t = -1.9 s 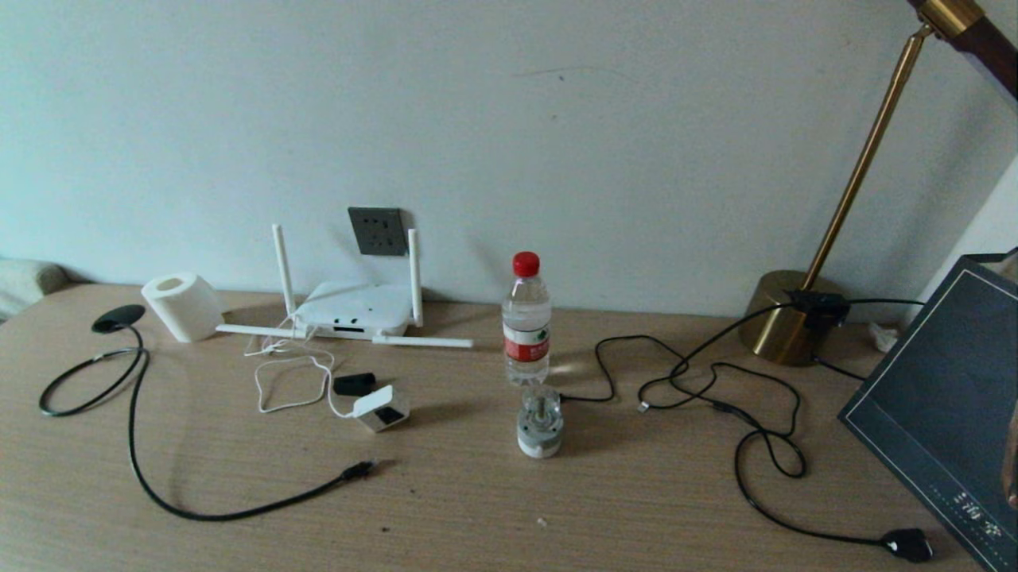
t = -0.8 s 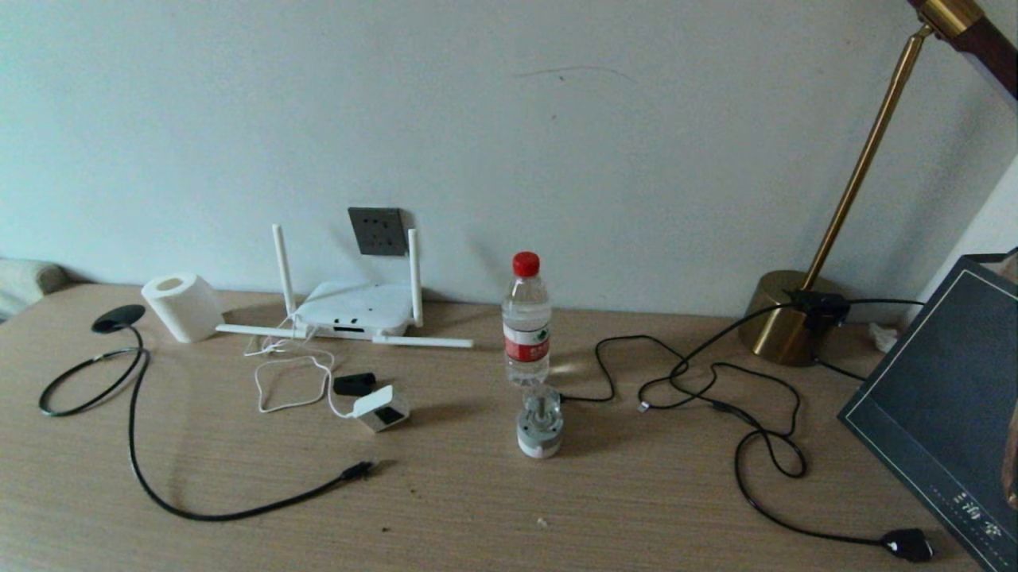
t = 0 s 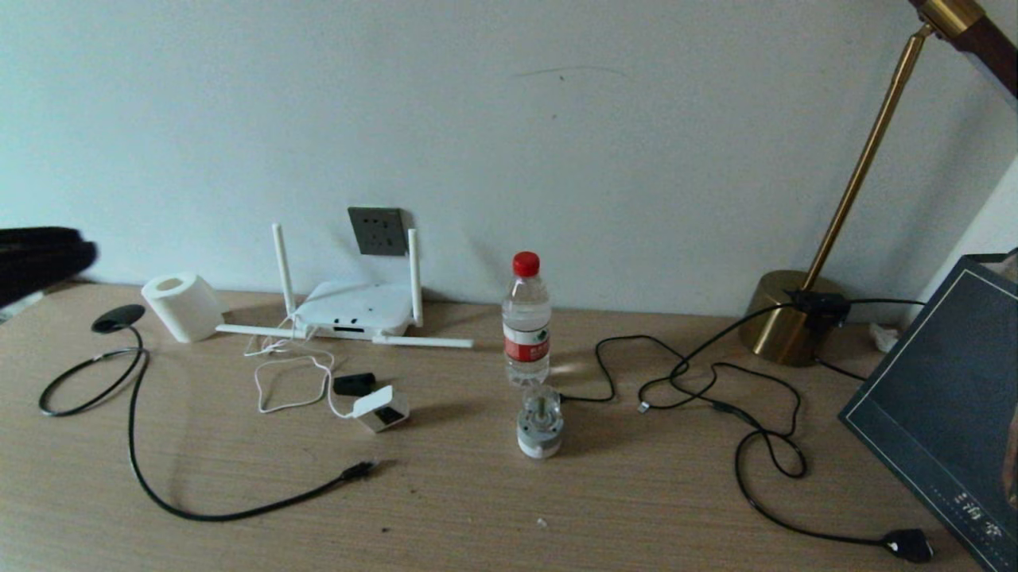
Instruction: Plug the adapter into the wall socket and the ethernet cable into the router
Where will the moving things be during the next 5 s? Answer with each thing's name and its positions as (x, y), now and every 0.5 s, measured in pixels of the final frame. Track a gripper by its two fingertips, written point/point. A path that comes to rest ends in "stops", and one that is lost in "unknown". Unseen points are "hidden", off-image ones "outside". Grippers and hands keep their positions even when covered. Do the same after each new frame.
white power adapter: (380, 408) (380, 408) (380, 408) (380, 408) (380, 408) (380, 408) (380, 408) (382, 407) (383, 386) (354, 343) (331, 304)
robot's left gripper: (114, 263)/(127, 271) (265, 301)/(304, 352) (308, 392)/(314, 479) (320, 390)/(304, 479) (354, 381)/(352, 455) (379, 383)/(379, 453) (391, 387)/(393, 435) (398, 405)/(398, 421) (397, 391)/(398, 408) (357, 333)/(364, 348) (326, 291)/(340, 299)

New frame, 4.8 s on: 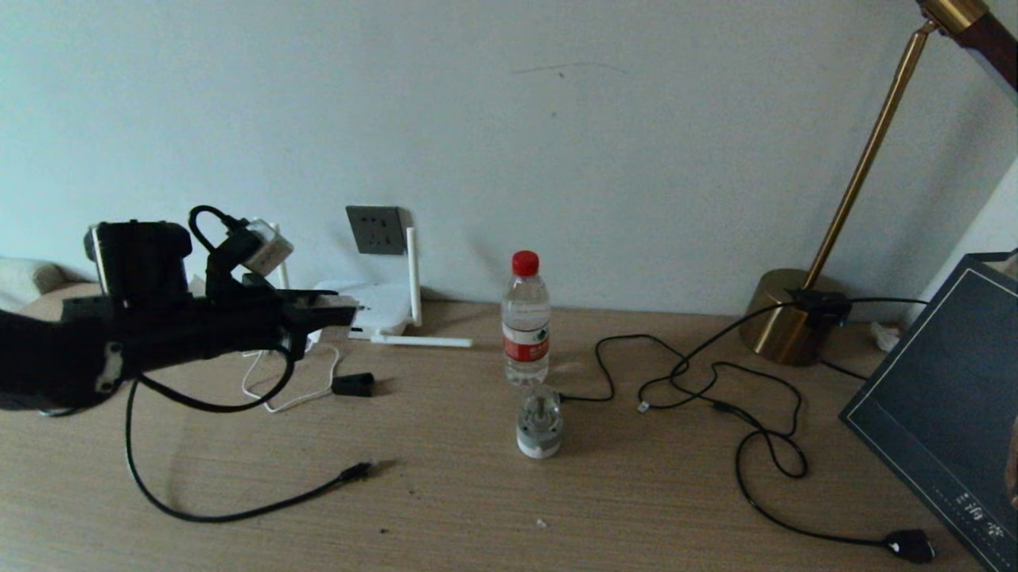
white power adapter: (331, 313) (332, 290) (334, 267) (343, 256) (353, 248) stops
robot's left gripper: (335, 314)/(346, 324) (321, 273)/(336, 280) (334, 261)/(349, 267) (354, 241)/(369, 246) (359, 243)/(373, 247) (357, 241)/(371, 244) (358, 236)/(372, 238) (360, 234)/(374, 236) (360, 233)/(374, 235) (363, 233)/(377, 235) (363, 242)/(377, 244)

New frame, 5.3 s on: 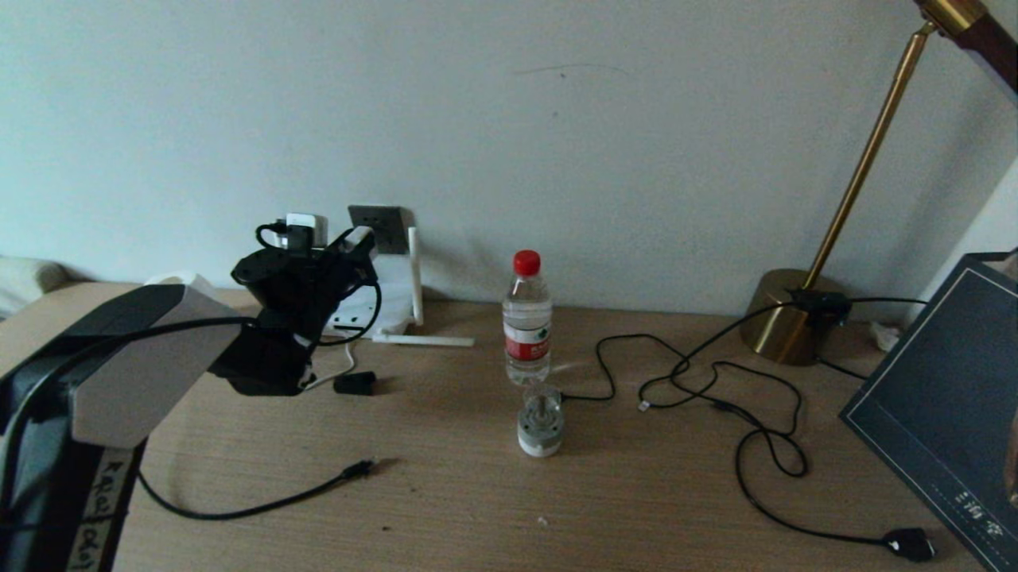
robot's left gripper: (362, 241)/(376, 243) (363, 243)/(377, 246) (369, 239)/(383, 241) (364, 240)/(379, 242) (363, 228)/(379, 231) (375, 232)/(390, 235) (367, 237)/(383, 240) (361, 232)/(377, 235) (359, 231)/(375, 234) (359, 231)/(375, 234) (344, 226)/(361, 229)

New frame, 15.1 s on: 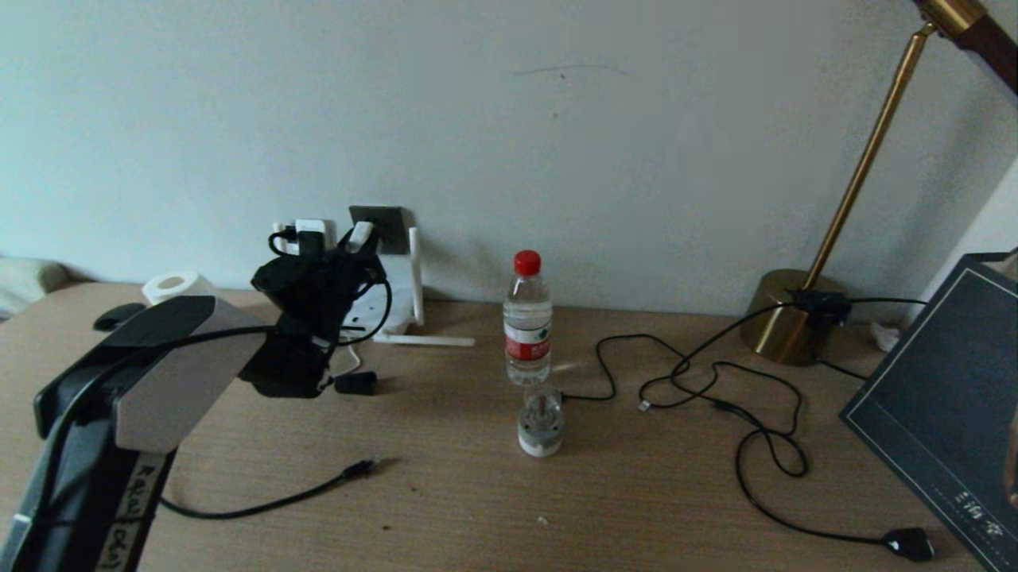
white power adapter: (361, 241) (361, 241) (359, 239) (356, 235) (353, 260) (346, 307) (285, 414) (273, 437) (259, 445) (252, 452) (247, 454)
robot's left gripper: (364, 240)/(379, 242) (365, 239)/(379, 241) (364, 236)/(378, 237) (363, 232)/(378, 234) (365, 249)/(380, 251) (352, 302)/(368, 305) (284, 417)/(303, 420) (273, 428)/(292, 431) (267, 434)/(315, 442) (260, 445)/(322, 455) (261, 444)/(327, 454)

